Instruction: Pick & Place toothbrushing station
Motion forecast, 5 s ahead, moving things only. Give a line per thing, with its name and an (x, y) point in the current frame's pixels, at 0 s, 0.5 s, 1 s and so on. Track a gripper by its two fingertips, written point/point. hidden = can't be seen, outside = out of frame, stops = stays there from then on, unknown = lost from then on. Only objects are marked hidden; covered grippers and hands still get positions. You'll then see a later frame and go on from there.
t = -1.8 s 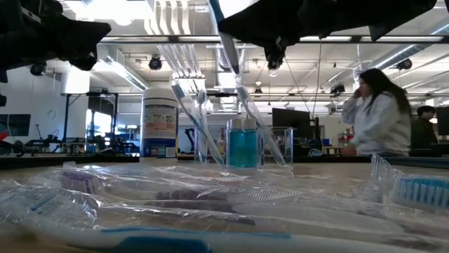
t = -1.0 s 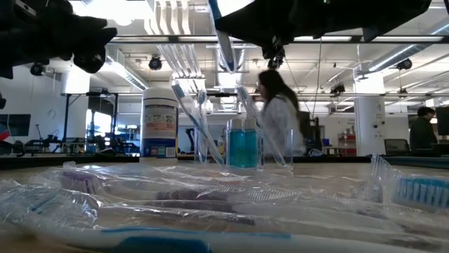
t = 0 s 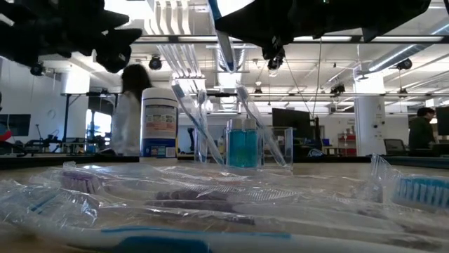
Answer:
wrapped blue and white toothbrush: (221, 28) (221, 28) (221, 29) (221, 28) (221, 29) (220, 31) (220, 31) (206, 45) stops
robot's left gripper: (139, 28)/(128, 15) (162, 23)/(151, 10) (183, 9)/outside outside outside (223, 10)/outside (221, 7)/(220, 5) (211, 31)/(211, 29) (210, 35)/(209, 34) stops
robot's right gripper: (215, 27)/(215, 28) (215, 28)/(215, 29) (215, 29)/(215, 30) (215, 30)/(216, 31) (216, 31)/(216, 32) (216, 32)/(216, 33) (215, 30)/(216, 31) (214, 13)/(217, 26) (210, 3)/(215, 21) (197, 12)/(202, 22) (196, 16)/(196, 17)

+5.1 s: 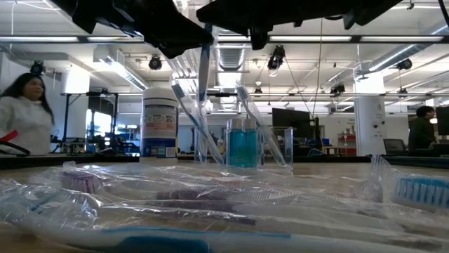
wrapped blue and white toothbrush: (206, 48) (237, 56) (271, 66) (277, 101) (271, 117) (266, 120) (263, 122) stops
robot's left gripper: (208, 39)/(207, 36) (166, 35)/(156, 25) (97, 28)/(95, 27) (89, 22)/(88, 21) (90, 28)/(89, 27) (90, 30)/(88, 29) (88, 27)/(87, 26) (85, 38)/(84, 37) (92, 47)/(91, 47) (94, 43)/(93, 43) (88, 33)/(88, 32)
robot's right gripper: (198, 15)/(198, 15) (224, 23)/(224, 23) (262, 50)/(263, 50) (270, 88)/(270, 88) (256, 106)/(257, 106) (255, 89)/(263, 95) (280, 16)/(284, 29) (297, 2)/(299, 17) (291, 25)/(290, 28) outside outside

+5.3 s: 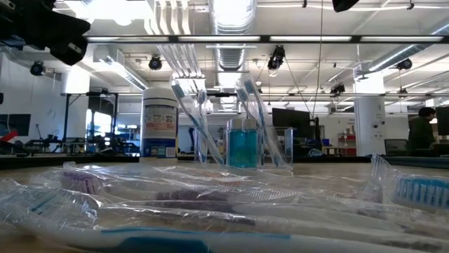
wrapped blue and white toothbrush: (420, 191) (420, 191) (420, 191) (420, 191) (420, 191) (419, 191) (399, 122) (341, 61) (267, 37) (206, 17) (202, 12)
robot's left gripper: (88, 33)/(87, 32) (88, 36)/(87, 35) (88, 36)/(88, 35) (84, 32)/(83, 32) (82, 32)/(81, 31) (82, 33)/(81, 33) (82, 34)/(81, 33) (82, 34)/(81, 33) (89, 28)/(84, 25) (136, 44)/(124, 33) (180, 26)/(166, 10)
robot's right gripper: outside outside outside outside outside outside outside (336, 16)/(335, 18) (209, 9)/(209, 10) (206, 1)/(207, 2) outside

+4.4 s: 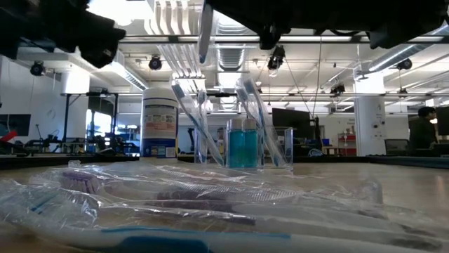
wrapped blue and white toothbrush: (207, 18) (203, 13) (201, 11) (201, 11) (201, 11) (201, 14) (201, 18) (208, 23) (260, 19) (311, 24) (337, 42)
robot's left gripper: (126, 43)/(116, 35) (173, 28)/(158, 12) (201, 25)/(188, 7) (209, 24)/(200, 9) (205, 18)/(204, 16) (204, 29)/(203, 27) (202, 35)/(201, 33) (199, 34)/(194, 28) (149, 16)/(138, 6) (100, 29)/(99, 28) (86, 27)/(85, 26)
robot's right gripper: (207, 0)/(207, 1) outside outside outside outside outside outside outside outside (314, 7)/(314, 8) (337, 42)/(337, 42)

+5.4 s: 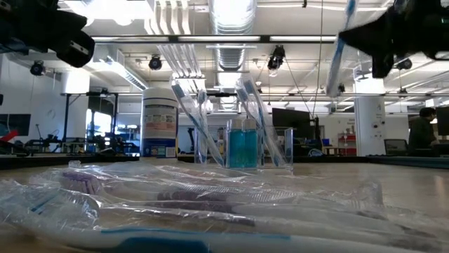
wrapped blue and white toothbrush: (340, 44) (293, 30) (281, 74) (271, 112) (272, 123) (276, 126) stops
robot's left gripper: (86, 30)/(84, 29) (86, 36)/(85, 36) (86, 40)/(85, 39) (86, 40)/(85, 39) (86, 40)/(85, 39) (86, 41)/(85, 40) (84, 51)/(82, 50) (83, 56)/(82, 55) stops
robot's right gripper: (338, 37)/(337, 37) (289, 20)/(290, 21) (270, 72)/(270, 73) (266, 106)/(266, 106) (265, 119)/(267, 120) (261, 95)/(270, 101) (279, 21)/(282, 28) (282, 63)/(282, 63) (270, 84)/(270, 85) (268, 127)/(268, 127) (280, 143)/(280, 143)

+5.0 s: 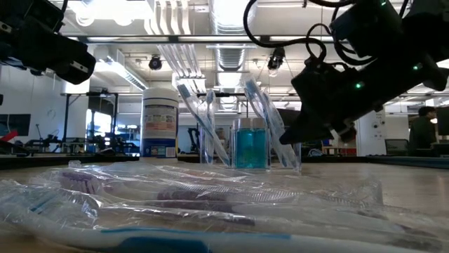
wrapped blue and white toothbrush: (271, 122) (270, 123) (270, 123) (263, 124) (255, 124) stops
wrapped blue and white toothbrush: (276, 126) (276, 127) (276, 127) (268, 127) (260, 127) stops
clear acrylic organizer: (250, 148) (251, 148) (252, 148) (245, 148) (239, 148) stops
small blue mouthwash bottles: (250, 143) (251, 143) (251, 143) (245, 144) (239, 144) stops
robot's left gripper: (84, 56)/(82, 55) (84, 56)/(82, 55) (84, 56)/(82, 56) (84, 56)/(82, 56) (83, 59)/(81, 58) (94, 89)/(94, 89) (115, 121)/(115, 121) (137, 125)/(137, 125) (160, 137)/(160, 137) (173, 139)/(174, 139) (177, 138)/(177, 138)
robot's right gripper: (280, 143)/(280, 143) (280, 147)/(280, 147) (266, 151)/(266, 152) (216, 145)/(216, 145) (197, 155)/(197, 155) (276, 82)/(276, 82) (316, 119)/(316, 119) (305, 137)/(305, 137) (304, 139)/(304, 139) (298, 145)/(298, 145) (280, 152)/(280, 152)

